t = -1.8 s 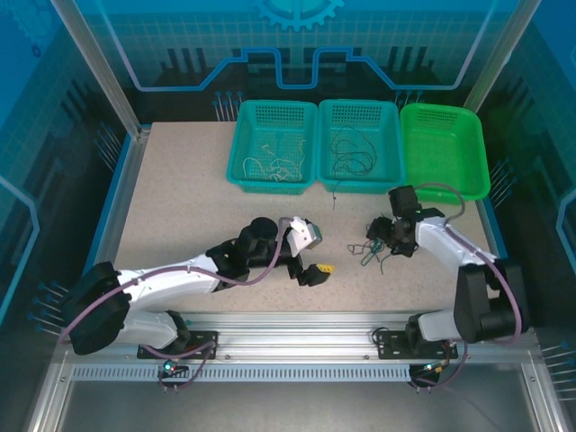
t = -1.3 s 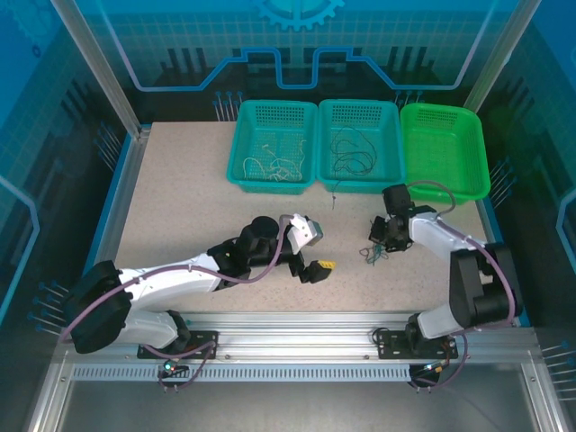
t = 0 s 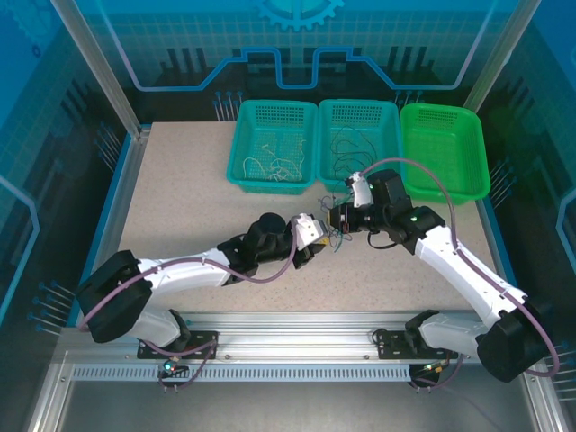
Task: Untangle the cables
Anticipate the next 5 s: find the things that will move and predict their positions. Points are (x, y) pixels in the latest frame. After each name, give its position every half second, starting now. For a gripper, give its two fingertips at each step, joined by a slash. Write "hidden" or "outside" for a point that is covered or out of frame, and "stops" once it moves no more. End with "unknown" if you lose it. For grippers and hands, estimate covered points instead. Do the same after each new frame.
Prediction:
thin black cable: (333, 221) (347, 243) (333, 221) (246, 195) (228, 181) (281, 142) (320, 105) (340, 125) (351, 159) stops
thin green cable: (339, 225) (383, 247) (406, 248) (404, 246) (390, 240) (370, 236) (368, 242) (370, 245) (372, 243) (368, 226) (348, 215)
thin green cable: (338, 229) (381, 250) (402, 250) (400, 248) (386, 242) (366, 238) (364, 244) (366, 247) (368, 245) (364, 228) (346, 217)
robot's left gripper: (327, 239)/(327, 239) (315, 229)/(315, 230) (270, 195)/(271, 196) (196, 175)/(196, 175) (202, 161)/(203, 161) (260, 104)/(260, 105) (307, 48)/(307, 48) (334, 69)/(334, 69) (327, 128)/(349, 139) (313, 141)/(333, 166) (308, 195)/(323, 218)
robot's right gripper: (329, 217)/(331, 217) (388, 231)/(390, 232) (415, 237)/(416, 238) (417, 237)/(418, 238) (402, 226)/(403, 227) (374, 218)/(375, 218) (374, 224)/(375, 224) (377, 227)/(378, 227) (381, 228)/(382, 228) (373, 204)/(374, 204) (337, 190)/(338, 190)

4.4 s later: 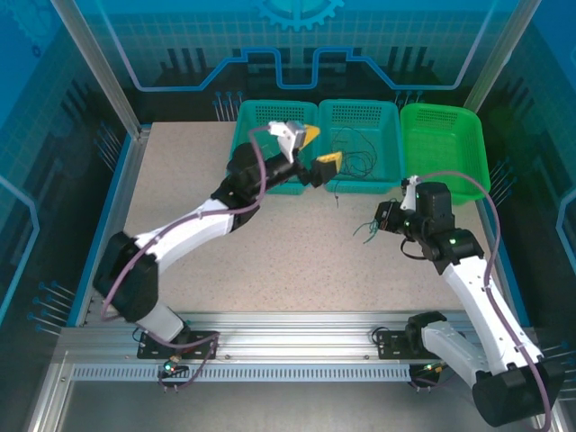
thin green cable: (372, 228) (352, 217) (332, 206) (312, 198) (297, 193) (298, 197) (307, 198) (337, 185) (369, 191) (372, 189) (317, 201)
thin green cable: (367, 230) (349, 220) (331, 209) (310, 201) (294, 196) (296, 201) (301, 202) (280, 191) (284, 194) (268, 193) (298, 202)
robot's left gripper: (318, 131)/(339, 154) (305, 193)/(320, 216) (319, 204)/(319, 204) (284, 183)/(284, 184) (287, 195)/(287, 195) (289, 198)/(289, 199) (286, 197)/(286, 197) (249, 192)/(249, 192) (241, 199)/(241, 199) (218, 201)/(219, 201) (259, 206)/(259, 206)
robot's right gripper: (378, 209)/(379, 210) (342, 190)/(343, 190) (332, 190)/(333, 190) (356, 199)/(356, 199) (344, 197)/(350, 197) (315, 187)/(322, 190) (321, 183)/(321, 183) (395, 182)/(395, 183) (444, 191)/(445, 191) (453, 186)/(454, 186) (372, 173)/(372, 173)

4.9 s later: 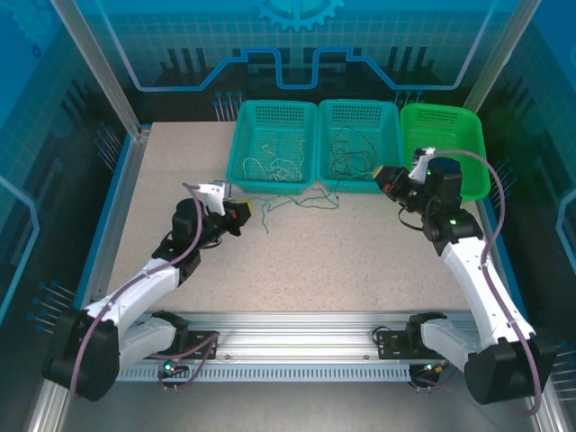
thin green cable: (317, 199) (318, 208) (355, 204) (349, 212) (339, 216) (387, 186) (409, 151) (419, 160) (425, 147) (425, 166) (428, 170)
thin green cable: (295, 200) (309, 209) (313, 204) (311, 210) (322, 242) (318, 232) (312, 222) (314, 220) (314, 223) (318, 215) (320, 208)
robot's left gripper: (250, 202)/(250, 202) (265, 202)/(266, 202) (263, 204)/(263, 204) (261, 205)/(262, 206) (279, 229)/(279, 229) (269, 226)/(270, 227) (262, 219)/(263, 220) (265, 218)/(265, 218) (266, 220)/(267, 220) (271, 214)/(271, 215) (279, 207)/(280, 207)
robot's right gripper: (377, 172)/(377, 172) (379, 179)/(379, 179) (405, 194)/(405, 194) (394, 208)/(394, 208) (392, 191)/(392, 191) (445, 176)/(445, 177) (481, 138)/(481, 138) (497, 164)/(497, 164) (473, 142)/(480, 162) (430, 146)/(451, 168) (338, 197)/(359, 201)

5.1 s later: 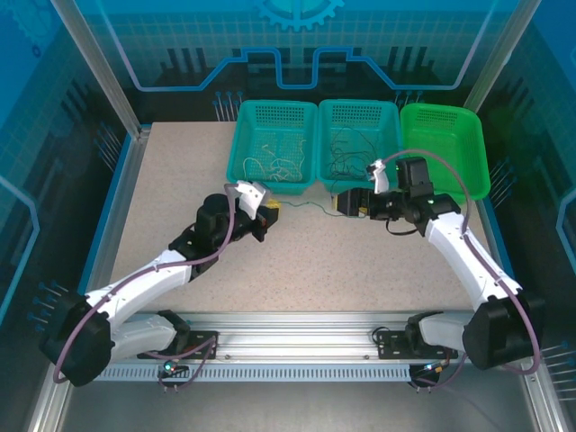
thin green cable: (428, 171) (428, 171) (428, 171) (428, 171) (428, 171) (428, 171) (428, 171) (435, 170) (441, 169) (444, 167) (446, 164)
thin green cable: (320, 206) (338, 185) (436, 141) (430, 151) (427, 155) (427, 156) (427, 158) (432, 157) (438, 156) (435, 157) (429, 158)
robot's left gripper: (280, 205)/(280, 205) (267, 192)/(287, 207) (262, 191)/(286, 211) (267, 194)/(291, 213) (271, 177)/(295, 200) (271, 178)/(295, 201) (272, 175)/(296, 198) (276, 167)/(301, 190) (278, 168)/(302, 191) (272, 168)/(299, 188) (190, 195)/(224, 195)
robot's right gripper: (335, 204)/(354, 207) (359, 189)/(359, 189) (440, 161)/(440, 162) (425, 143)/(438, 152) (411, 158)/(428, 157) (411, 160)/(424, 158) (408, 172)/(422, 169) (414, 165)/(416, 165) (445, 162)/(445, 162) (436, 169)/(446, 173) (401, 193)/(416, 195)

